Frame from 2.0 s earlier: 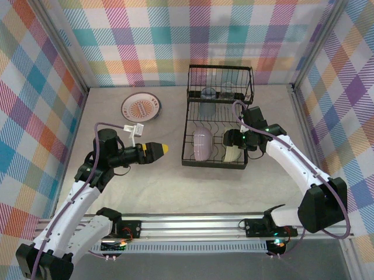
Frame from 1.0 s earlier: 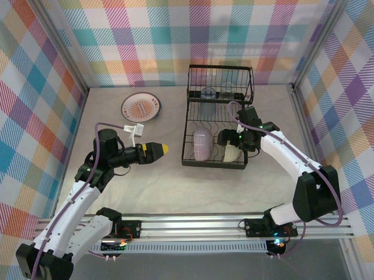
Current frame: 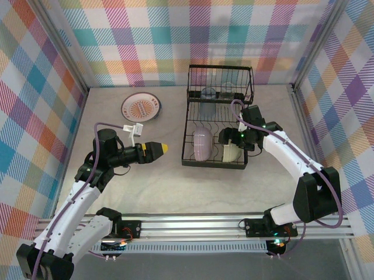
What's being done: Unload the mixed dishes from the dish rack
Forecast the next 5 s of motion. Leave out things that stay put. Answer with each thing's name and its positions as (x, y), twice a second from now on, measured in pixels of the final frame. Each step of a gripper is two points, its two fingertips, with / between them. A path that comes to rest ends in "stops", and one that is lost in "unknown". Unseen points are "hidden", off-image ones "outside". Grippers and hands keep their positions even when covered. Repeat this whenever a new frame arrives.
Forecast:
light green bowl: (231, 145) (232, 145) (233, 145) (233, 145) (235, 144) (236, 142) (235, 139) (235, 136) (233, 135) (227, 131) (228, 130)
robot's left gripper: (158, 148)/(167, 147) (158, 148)/(167, 147) (158, 148)/(167, 147) (157, 148)/(166, 147) (157, 148)/(166, 146) (157, 148)/(166, 146) (158, 148)/(166, 145) (162, 150)/(171, 147) (170, 150)/(182, 149) (173, 148)/(188, 147) (172, 147)/(188, 146)
robot's right gripper: (221, 140)/(238, 144) (223, 140)/(239, 144) (224, 140)/(239, 144) (225, 140)/(240, 143) (227, 139)/(242, 142) (228, 136)/(243, 140) (229, 132)/(244, 136) (236, 130)/(249, 136) (245, 127)/(250, 131) (250, 130)/(251, 131) (243, 133)/(248, 137)

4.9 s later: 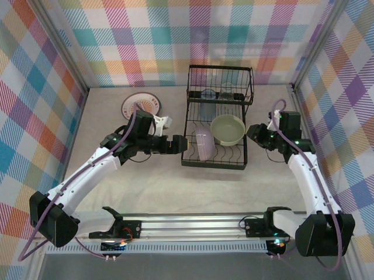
light green bowl: (228, 130) (228, 130) (228, 130) (227, 129) (226, 127) (228, 125) (233, 122) (238, 127) (242, 137) (242, 146) (242, 155)
robot's left gripper: (173, 147)/(188, 146) (169, 146)/(185, 147) (160, 152)/(177, 154) (159, 154)/(175, 158) (159, 154)/(175, 158) (159, 155)/(175, 158) (159, 155)/(175, 158) (160, 156)/(176, 159) (175, 155)/(192, 162) (205, 148)/(225, 159) (216, 145)/(229, 152)
robot's right gripper: (247, 132)/(250, 135) (230, 135)/(241, 144) (231, 135)/(238, 145) (231, 137)/(236, 143) (233, 140)/(234, 142) (236, 138)/(237, 139) (242, 132)/(243, 133) (249, 142)/(250, 143) (254, 148)/(256, 149) (256, 158)/(258, 159) (258, 162)/(260, 162)

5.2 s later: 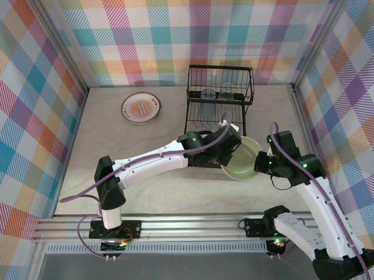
light green bowl: (242, 159) (229, 153) (191, 136) (159, 124) (160, 129) (161, 130) (163, 127) stops
robot's left gripper: (221, 147)/(226, 150) (216, 150)/(217, 150) (162, 127)/(163, 127) (141, 129)/(142, 129) (143, 137)/(144, 136) (146, 136)/(147, 135) (147, 132)/(152, 130) (137, 132)/(151, 123) (156, 150)/(160, 149) (168, 153)/(169, 153) (178, 153)/(178, 153)
robot's right gripper: (258, 162)/(260, 163) (249, 154)/(264, 158) (244, 153)/(263, 156) (239, 151)/(256, 153) (234, 156)/(250, 156) (231, 157)/(246, 157) (231, 158)/(246, 159) (232, 156)/(249, 159) (220, 149)/(238, 151) (206, 141)/(225, 139) (200, 139)/(219, 136)

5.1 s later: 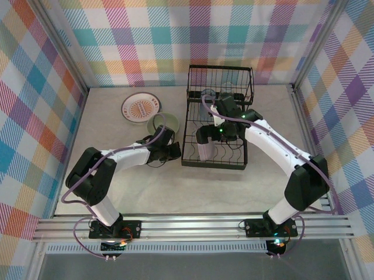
black wire dish rack: (217, 116) (221, 116) (223, 116) stops
lilac bowl: (205, 143) (210, 144) (213, 144) (213, 144) (213, 144) (213, 144) (213, 144) (215, 144) (216, 144) (218, 143) (221, 140)
robot's left gripper: (179, 154)/(179, 154) (186, 156)/(186, 156) (181, 155)/(186, 153) (169, 150)/(179, 149) (158, 150)/(173, 148) (154, 151)/(171, 149) (157, 152)/(175, 150) stops
robot's right gripper: (200, 139)/(219, 137) (200, 142)/(219, 139) (204, 141)/(223, 139) (202, 143)/(221, 141) (201, 144)/(220, 142) (202, 144)/(219, 143) (203, 143)/(219, 142) (204, 143)/(219, 142) (205, 142)/(221, 141) (207, 141)/(222, 140) (211, 138)/(227, 136)

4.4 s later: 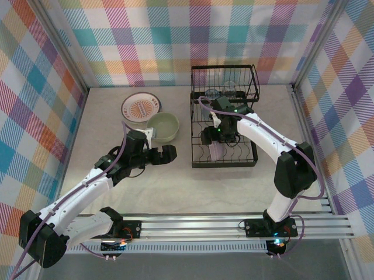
lilac bowl: (217, 143) (221, 140) (225, 137) (227, 136) (229, 135) (231, 134) (229, 131) (228, 128) stops
robot's left gripper: (157, 153)/(174, 151) (157, 153)/(174, 151) (156, 155)/(174, 152) (157, 156)/(175, 153) (161, 155)/(179, 153) (169, 152)/(185, 149) (179, 140)/(195, 137) (189, 134)/(205, 130) (197, 128)/(211, 125) (205, 128)/(214, 126) (211, 128)/(212, 128)
robot's right gripper: (206, 142)/(222, 140) (209, 140)/(225, 138) (215, 134)/(231, 132) (223, 128)/(239, 129) (228, 130)/(242, 135) (233, 129)/(242, 136) (235, 126)/(240, 133) (237, 123)/(237, 130) stops

